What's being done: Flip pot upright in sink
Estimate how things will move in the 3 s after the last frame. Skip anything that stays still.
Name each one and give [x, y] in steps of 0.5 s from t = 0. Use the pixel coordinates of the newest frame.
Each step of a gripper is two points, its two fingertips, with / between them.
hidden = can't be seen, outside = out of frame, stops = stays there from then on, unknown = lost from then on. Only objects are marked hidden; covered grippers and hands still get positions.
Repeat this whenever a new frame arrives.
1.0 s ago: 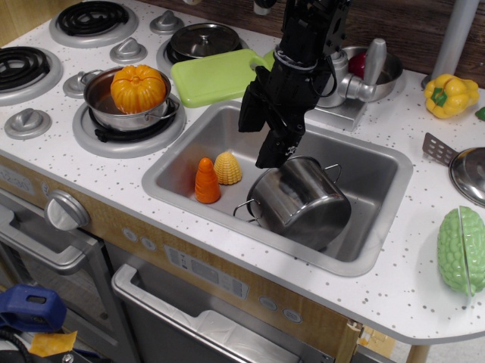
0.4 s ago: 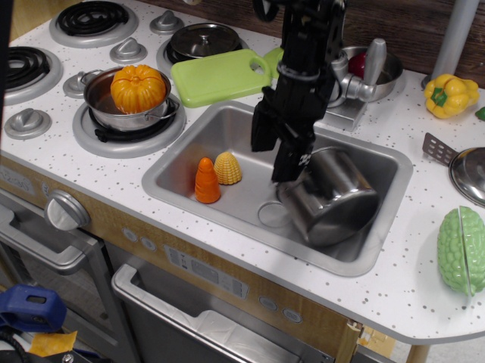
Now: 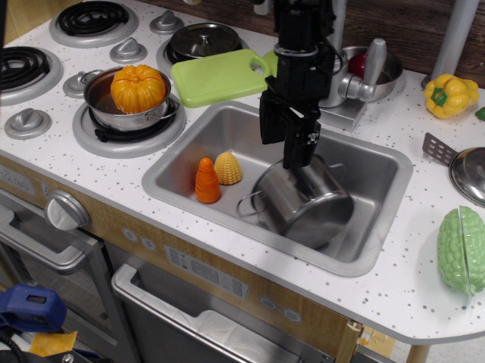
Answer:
steel pot with two handles: [302, 201] [292, 201] [292, 201] [300, 201] [310, 203] [290, 196] [290, 192]
black robot gripper: [271, 143]/[295, 168] [278, 160]/[305, 172] [269, 172]/[302, 179] [287, 179]/[325, 185] [326, 192]/[337, 191] [316, 186]/[324, 191] [324, 191]/[329, 199]

